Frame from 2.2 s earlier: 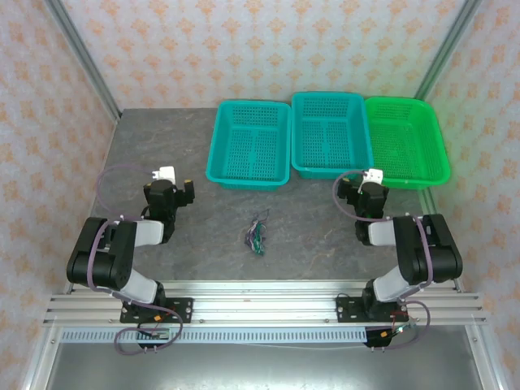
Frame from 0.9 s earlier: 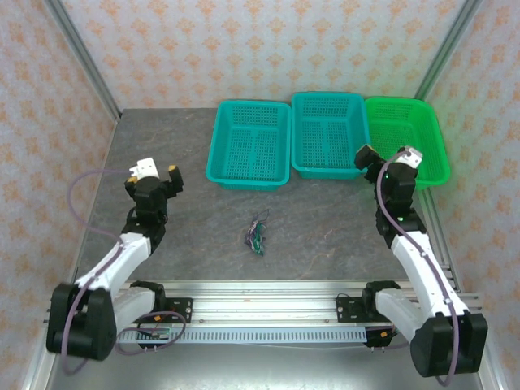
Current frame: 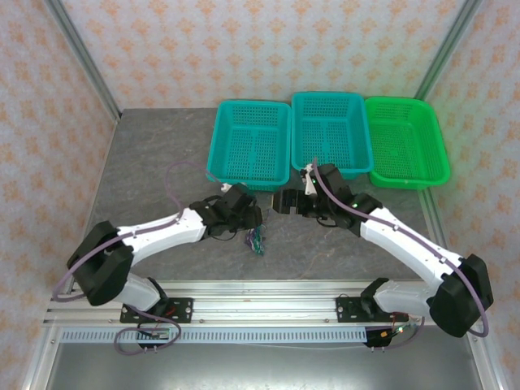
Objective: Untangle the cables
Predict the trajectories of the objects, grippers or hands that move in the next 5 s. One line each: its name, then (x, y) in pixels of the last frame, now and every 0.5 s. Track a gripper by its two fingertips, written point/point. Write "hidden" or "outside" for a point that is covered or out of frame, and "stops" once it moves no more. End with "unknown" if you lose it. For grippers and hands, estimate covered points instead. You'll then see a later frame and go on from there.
black cable: (258, 227) (258, 227) (259, 219) (260, 211) (260, 216) (260, 222) (259, 226) (252, 229) (246, 231) (238, 225) (231, 213)
purple cable: (253, 236) (253, 236) (256, 227) (260, 218) (277, 207) (294, 196) (309, 188) (317, 190) (324, 192) (324, 202) (319, 217)
white cable: (256, 236) (256, 236) (259, 225) (262, 214) (278, 203) (295, 192) (309, 184) (314, 187) (320, 190) (319, 199) (315, 212)
green cable: (258, 240) (258, 240) (262, 226) (266, 212) (284, 200) (302, 188) (319, 179) (327, 183) (335, 187) (333, 198) (324, 215)
robot's left gripper: (245, 218)/(257, 216) (253, 214)/(253, 214) (255, 209)/(255, 209) (240, 201)/(240, 201) (206, 199)/(206, 199) (221, 212)/(223, 212) (232, 211)/(248, 215) (255, 184)/(277, 200) (256, 183)/(256, 183) (217, 181)/(218, 181) (215, 182)/(215, 182)
robot's right gripper: (275, 202)/(299, 204) (279, 209)/(303, 212) (258, 232)/(279, 232) (270, 226)/(277, 226) (320, 220)/(320, 220) (333, 221)/(333, 221) (316, 195)/(316, 195) (303, 188)/(303, 188) (319, 191)/(319, 191) (355, 227)/(355, 227) (334, 224)/(336, 227)

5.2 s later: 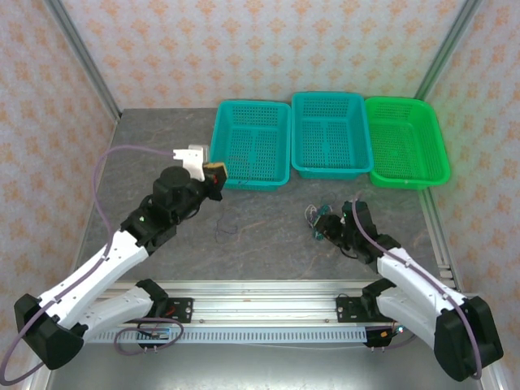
black cable: (227, 208) (248, 102) (262, 107) (256, 145) (253, 152) stops
purple cable: (317, 223) (318, 223) (318, 223) (318, 223) (318, 223) (318, 223) (301, 219) (282, 221) (274, 222) (284, 206) (287, 200)
white cable: (313, 218) (314, 219) (314, 219) (314, 219) (314, 219) (314, 219) (296, 218) (279, 221) (271, 221) (284, 206) (288, 198)
green cable: (321, 221) (319, 224) (318, 225) (318, 225) (318, 225) (318, 225) (304, 215) (287, 214) (279, 215) (289, 202) (294, 195)
robot's left gripper: (223, 165)/(223, 165) (235, 59)/(235, 59) (255, 57)/(255, 57) (252, 114)/(264, 113) (235, 91)/(249, 90) (257, 180)/(270, 186) (251, 186)/(266, 191) (249, 190)/(264, 190) (268, 194)/(268, 194) (257, 191)/(257, 191) (239, 188)/(239, 188)
robot's right gripper: (319, 223)/(326, 228) (323, 203)/(333, 209) (327, 201)/(338, 207) (329, 205)/(341, 211) (330, 205)/(344, 213) (316, 215)/(332, 223) (313, 223)/(314, 223) (286, 227)/(287, 227) (281, 228)/(281, 228) (293, 213)/(294, 212) (298, 206)/(301, 207)

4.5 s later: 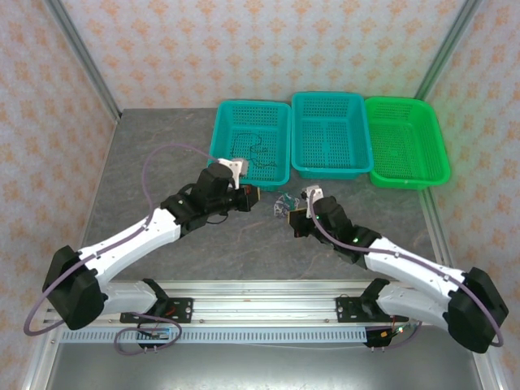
purple cable: (284, 206) (287, 200) (295, 214) (262, 232) (262, 229) (253, 211) (253, 214) (271, 229) (269, 230) (268, 230) (284, 229)
white cable: (284, 206) (288, 198) (293, 210) (260, 234) (262, 234) (269, 219) (289, 209) (292, 215) (284, 219) (283, 219) (317, 227)
green cable: (289, 202) (294, 195) (301, 210) (268, 232) (270, 233) (278, 214) (301, 212) (304, 215) (296, 214) (295, 214) (323, 228)
robot's left gripper: (257, 191)/(257, 191) (239, 188)/(240, 188) (233, 193)/(233, 193) (243, 199)/(243, 199) (240, 194)/(240, 194) (209, 196)/(209, 196) (217, 207)/(218, 207) (229, 214)/(239, 216) (252, 208)/(262, 220) (270, 211)/(273, 215) (262, 204)/(262, 204)
robot's right gripper: (292, 213)/(294, 212) (297, 206)/(301, 207) (312, 215)/(315, 218) (310, 217)/(322, 221) (255, 230)/(273, 225) (275, 217)/(279, 218) (294, 209)/(297, 210) (296, 216)/(299, 216) (290, 217)/(292, 216) (287, 218)/(290, 217) (312, 215)/(318, 216)

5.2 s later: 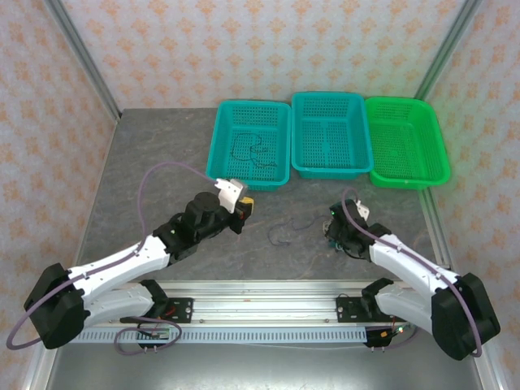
purple cable: (291, 229) (280, 225) (278, 230) (277, 231) (280, 224) (263, 220) (262, 226) (262, 228) (263, 231) (250, 223) (269, 220)
white cable: (331, 230) (302, 211) (292, 210) (288, 208) (294, 207) (268, 219) (267, 228) (265, 226) (266, 215) (262, 203) (305, 210)
green cable: (335, 233) (311, 214) (302, 213) (298, 211) (303, 208) (276, 203) (267, 215) (269, 217) (274, 210) (275, 201) (322, 207)
robot's left gripper: (252, 201)/(252, 201) (259, 206)/(268, 214) (267, 199)/(275, 212) (273, 205)/(281, 216) (280, 203)/(280, 203) (265, 200)/(265, 200) (262, 211)/(262, 211) (265, 216)/(265, 216) (269, 217)/(269, 217) (257, 210)/(257, 210) (224, 191)/(224, 191)
robot's right gripper: (338, 230)/(339, 231) (312, 213)/(312, 213) (289, 215)/(289, 215) (291, 209)/(291, 209) (305, 207)/(305, 207) (347, 224)/(351, 226) (293, 215)/(307, 213) (263, 225)/(276, 214) (259, 215)/(271, 206) (266, 202)/(269, 201) (316, 212)/(319, 214)

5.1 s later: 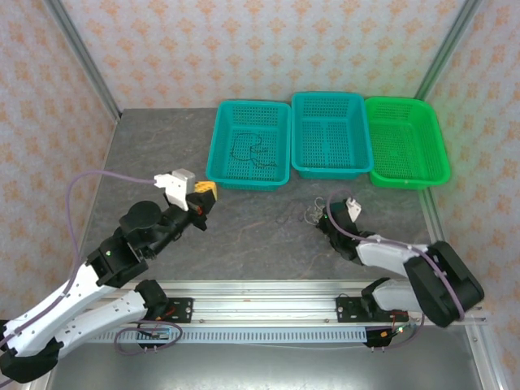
purple cable: (275, 219) (282, 219) (288, 218) (289, 217) (275, 223) (259, 233) (262, 235) stops
white cable: (316, 212) (304, 208) (296, 205) (299, 208) (295, 211) (288, 223) (286, 234) (285, 233) (285, 233) (285, 233) (280, 239)
green cable: (333, 209) (322, 203) (314, 198) (306, 196) (286, 198) (277, 210) (278, 217) (277, 217) (277, 218) stops
robot's left gripper: (216, 184)/(216, 184) (254, 197)/(266, 208) (287, 196)/(299, 211) (299, 205)/(299, 205) (283, 209)/(283, 209) (286, 219)/(286, 219) (267, 210)/(279, 217) (272, 236)/(282, 241) (278, 229)/(286, 231) (281, 233)/(281, 233) (277, 224)/(277, 224)
robot's right gripper: (327, 217)/(329, 218) (320, 205)/(322, 205) (303, 206)/(305, 206) (316, 204)/(321, 204) (369, 207)/(377, 213) (311, 206)/(323, 207) (316, 204)/(330, 205) (314, 202)/(328, 204) (315, 201)/(329, 204) (314, 203)/(328, 206) (279, 238)/(297, 227)

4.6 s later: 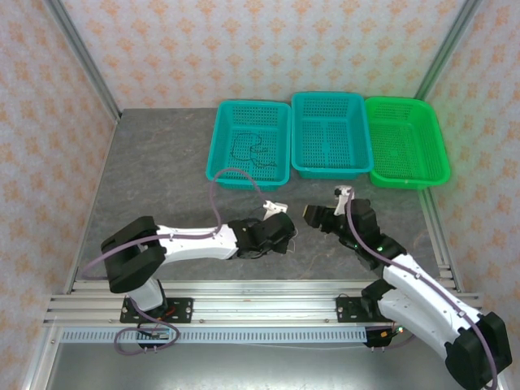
purple cable: (262, 235) (262, 237) (261, 238) (262, 238) (286, 243) (294, 238) (297, 236) (299, 233) (278, 217) (248, 224) (217, 216)
white cable: (285, 233) (278, 240) (272, 240) (280, 218) (326, 220) (316, 212) (312, 209) (317, 211) (320, 211) (333, 217) (367, 230)
green cable: (277, 219) (278, 223) (276, 221) (283, 205) (336, 205) (327, 192) (323, 187) (329, 194) (315, 195) (318, 200) (356, 215)
robot's left gripper: (282, 233)/(282, 233) (278, 225)/(278, 225) (284, 229)/(284, 229) (260, 218)/(260, 218) (232, 207)/(232, 207) (273, 219)/(282, 223) (308, 230)/(319, 237) (325, 225)/(326, 226) (280, 200)/(280, 200) (242, 198)/(242, 198) (212, 189)/(212, 189)
robot's right gripper: (307, 207)/(322, 208) (279, 240)/(297, 227) (271, 227)/(287, 212) (276, 206)/(277, 206) (345, 217)/(346, 217) (320, 201)/(320, 201) (319, 202)/(320, 202) (322, 204)/(323, 205) (331, 199)/(334, 201) (340, 207)/(342, 208) (382, 224)/(383, 226)

